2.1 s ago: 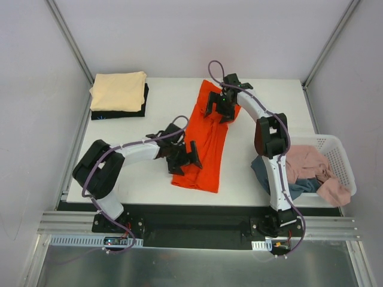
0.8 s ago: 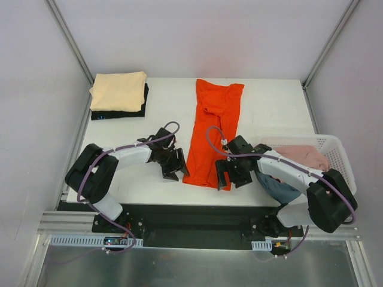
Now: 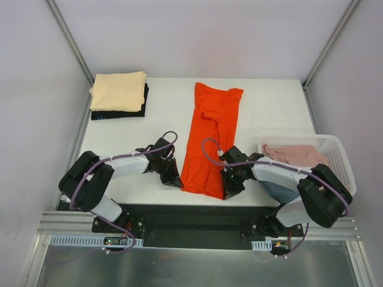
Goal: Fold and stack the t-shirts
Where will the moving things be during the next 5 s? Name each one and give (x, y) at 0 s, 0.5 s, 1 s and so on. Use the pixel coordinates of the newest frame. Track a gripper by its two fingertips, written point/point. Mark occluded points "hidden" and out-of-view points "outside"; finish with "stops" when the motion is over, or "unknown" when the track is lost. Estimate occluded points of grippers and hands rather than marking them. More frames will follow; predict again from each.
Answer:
orange t-shirt: (212, 141) (209, 149) (212, 135) (212, 131) (212, 130) (211, 130) (211, 130) (211, 130) (211, 130) (211, 130) (207, 142)
robot's left gripper: (183, 186)/(183, 186) (176, 189)/(177, 189) (186, 147)/(186, 147) (192, 128)/(193, 128) (192, 126)/(198, 123) (175, 137)/(191, 128) (170, 155)/(185, 148) (180, 154)/(184, 152) (185, 154)/(185, 154) (183, 155)/(183, 155) (178, 165)/(178, 165)
robot's right gripper: (224, 199)/(224, 199) (220, 204)/(220, 203) (225, 167)/(225, 167) (230, 145)/(230, 145) (230, 137)/(233, 137) (217, 147)/(234, 146) (217, 169)/(235, 169) (221, 170)/(230, 171) (226, 170)/(226, 170) (225, 169)/(225, 169) (218, 182)/(218, 182)

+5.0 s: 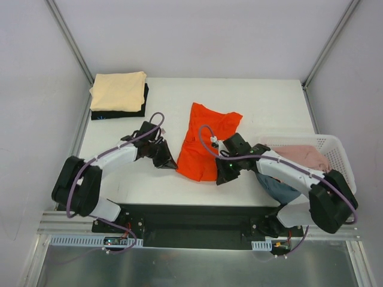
orange t-shirt: (207, 143) (202, 158) (199, 162) (194, 163) (188, 168) (190, 164) (197, 154) (199, 153) (200, 153) (204, 158) (205, 161)
robot's left gripper: (177, 167)/(178, 167) (167, 164)/(167, 164) (172, 141)/(172, 141) (172, 135)/(172, 134) (153, 164)/(153, 164) (152, 154)/(153, 154) (176, 123)/(176, 123) (188, 124)/(201, 118) (180, 131)/(197, 125) (182, 167)/(199, 160) (175, 168)/(193, 163)
robot's right gripper: (217, 183)/(217, 183) (220, 196)/(220, 196) (225, 176)/(225, 176) (218, 176)/(218, 176) (198, 193)/(198, 193) (206, 175)/(206, 175) (220, 159)/(220, 159) (226, 164)/(231, 164) (205, 160)/(219, 157) (205, 157)/(220, 159) (216, 147)/(233, 146)

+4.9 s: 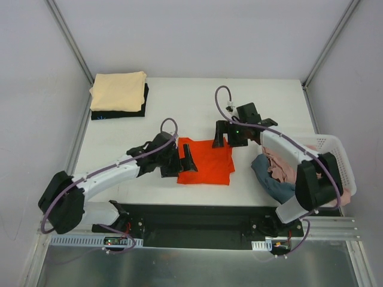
robot's left gripper: (179, 174)/(197, 170) (174, 145)/(187, 140) (182, 144)/(183, 144) (185, 133)/(186, 133) (193, 134)/(195, 133) (183, 132)/(200, 129) (177, 143)/(194, 141) (177, 149)/(193, 146) (182, 148)/(195, 145) (191, 144)/(197, 143) (185, 160)/(185, 160)
robot's right gripper: (213, 146)/(229, 146) (217, 162)/(235, 163) (221, 166)/(223, 166) (221, 164)/(222, 164) (220, 169)/(225, 170) (219, 156)/(231, 158) (225, 142)/(235, 143) (230, 146)/(230, 146) (238, 146)/(238, 146) (233, 148)/(242, 150) (224, 159)/(238, 162)

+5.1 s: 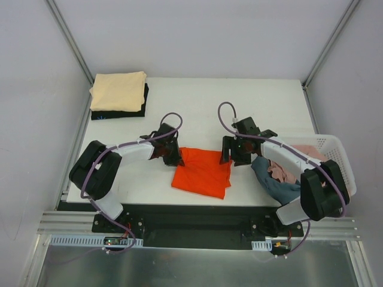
orange t-shirt: (203, 172) (203, 175) (202, 174) (203, 175) (205, 175) (206, 175) (206, 175) (206, 175) (208, 175) (200, 166) (171, 138)
robot's left gripper: (183, 165)/(183, 165) (183, 167)/(184, 167) (183, 167)/(184, 167) (182, 168)/(183, 168) (182, 170)/(185, 168) (177, 172)/(191, 167) (184, 170)/(194, 166) (185, 170)/(194, 166) (187, 171)/(192, 169) (184, 164)/(185, 163) (152, 123)/(153, 123)
robot's right gripper: (220, 163)/(234, 165) (215, 175)/(225, 175) (216, 176)/(216, 176) (216, 173)/(216, 173) (221, 174)/(226, 176) (225, 172)/(236, 174) (225, 182)/(230, 182) (223, 179)/(223, 179) (225, 180)/(229, 182) (227, 164)/(245, 166) (241, 151)/(262, 151)

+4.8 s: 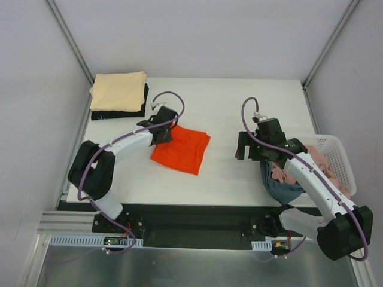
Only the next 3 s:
orange t-shirt: (181, 149) (148, 114) (133, 94) (123, 81) (123, 90) stops
robot's left gripper: (163, 138)/(164, 138) (134, 100)/(135, 100) (121, 75)/(122, 75) (109, 60)/(110, 60) (106, 79)/(108, 79) (91, 85)/(111, 85) (112, 104)/(133, 96)
robot's right gripper: (237, 155)/(257, 156) (247, 148)/(269, 149) (251, 146)/(272, 148) (251, 144)/(272, 146) (248, 142)/(269, 144) (246, 139)/(267, 142) (250, 145)/(270, 148)

